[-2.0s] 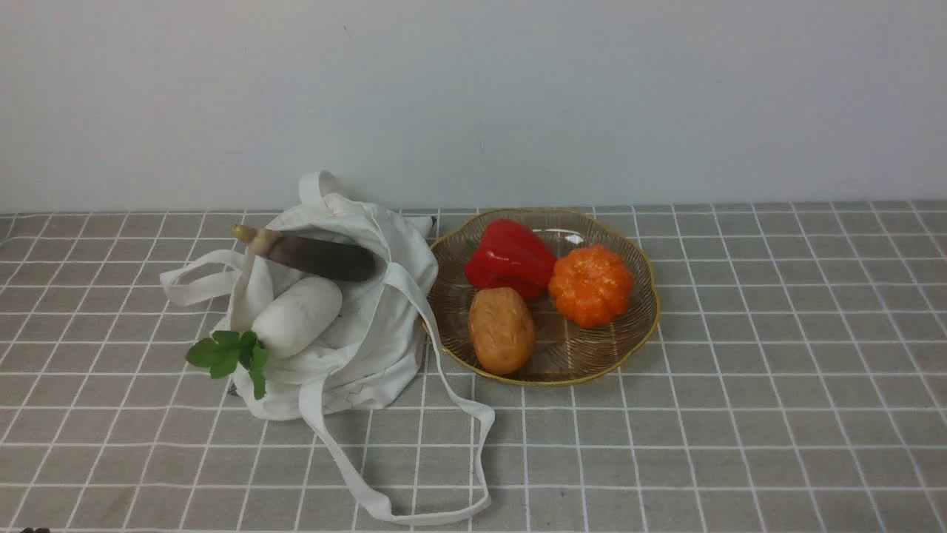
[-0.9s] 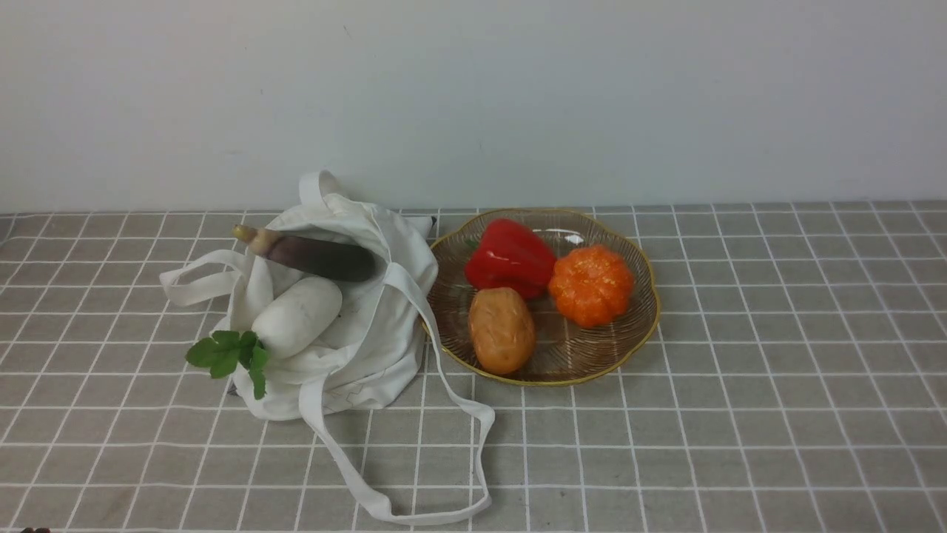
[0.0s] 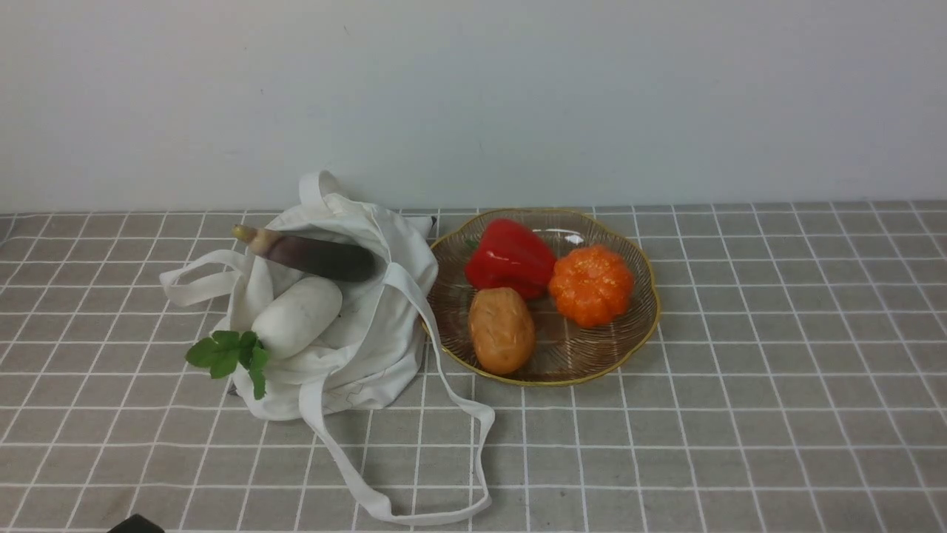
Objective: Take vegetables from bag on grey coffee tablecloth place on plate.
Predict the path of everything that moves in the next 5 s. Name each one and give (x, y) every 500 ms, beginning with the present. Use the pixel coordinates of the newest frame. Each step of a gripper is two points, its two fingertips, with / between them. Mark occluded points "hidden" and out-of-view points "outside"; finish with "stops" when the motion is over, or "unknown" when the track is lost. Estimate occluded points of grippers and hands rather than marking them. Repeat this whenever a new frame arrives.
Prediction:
white radish with green leaves: (277, 327) (277, 327) (277, 327) (277, 327) (277, 327) (281, 327) (289, 332) (290, 335) (290, 335) (290, 339) (231, 335)
purple eggplant: (312, 255) (312, 255) (312, 255) (312, 255) (312, 255) hidden hidden (317, 253) (317, 256) (318, 259) (334, 301)
robot's left gripper: outside (122, 489)/(122, 489) (164, 502)/(165, 502) (242, 340)/(262, 346) (260, 292)/(319, 323) (270, 325)/(316, 355) (289, 340)/(290, 341) (278, 326)/(280, 327) (285, 316)/(339, 337) (291, 331)/(334, 347) (224, 316)/(281, 327)

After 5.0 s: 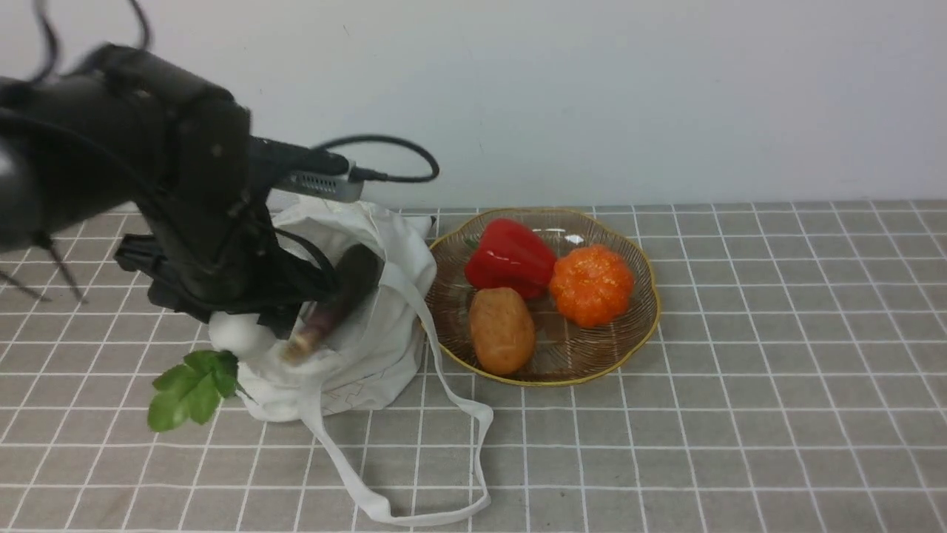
white radish with green leaves: (231, 335) (360, 272) (505, 293) (550, 302) (552, 296) stops
robot's left gripper: (224, 316)/(281, 327) (344, 260)/(400, 258) (538, 291)/(587, 293) (534, 282)/(587, 279) (525, 240)/(596, 238) (366, 72)/(367, 72) (151, 399)/(151, 399) outside outside outside outside

